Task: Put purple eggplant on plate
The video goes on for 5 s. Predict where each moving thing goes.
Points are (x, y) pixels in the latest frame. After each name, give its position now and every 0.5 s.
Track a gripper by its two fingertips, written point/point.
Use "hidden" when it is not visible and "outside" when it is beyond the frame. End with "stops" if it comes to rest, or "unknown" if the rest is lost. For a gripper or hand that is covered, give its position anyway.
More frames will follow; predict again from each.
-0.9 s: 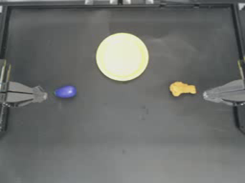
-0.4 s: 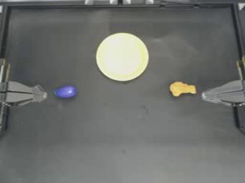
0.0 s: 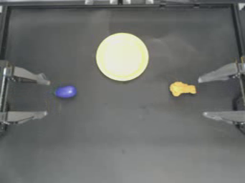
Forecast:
purple eggplant: (65, 92) (65, 92) (65, 92) (65, 92) (65, 92) (65, 92) (69, 88) (90, 68) (111, 60) (120, 56) (120, 55)
left gripper: (50, 83)/(47, 113) (57, 76)/(56, 103) (62, 73)/(64, 97) (66, 77)/(68, 100) (70, 81)/(71, 102) (71, 85)/(72, 99) (76, 83)/(77, 95) (97, 62)/(98, 75) (116, 55)/(116, 67) (126, 50)/(125, 62) (123, 46)/(123, 60)
right gripper: (198, 81)/(203, 114) (197, 81)/(202, 113) (194, 82)/(199, 112) (194, 82)/(198, 112) (193, 82)/(198, 112) (193, 82)/(198, 112) (193, 82)/(198, 112) (193, 83)/(197, 112) (191, 83)/(196, 112) stops

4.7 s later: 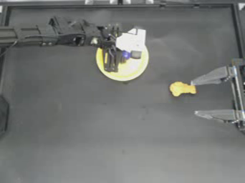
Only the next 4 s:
left gripper: (125, 49)/(125, 61) (121, 44)/(121, 59) (118, 38)/(118, 58) (114, 33)/(114, 56) (104, 43)/(106, 68) (88, 54)/(90, 78) (74, 65)/(76, 87) (64, 69)/(66, 90) (59, 70)/(61, 90)

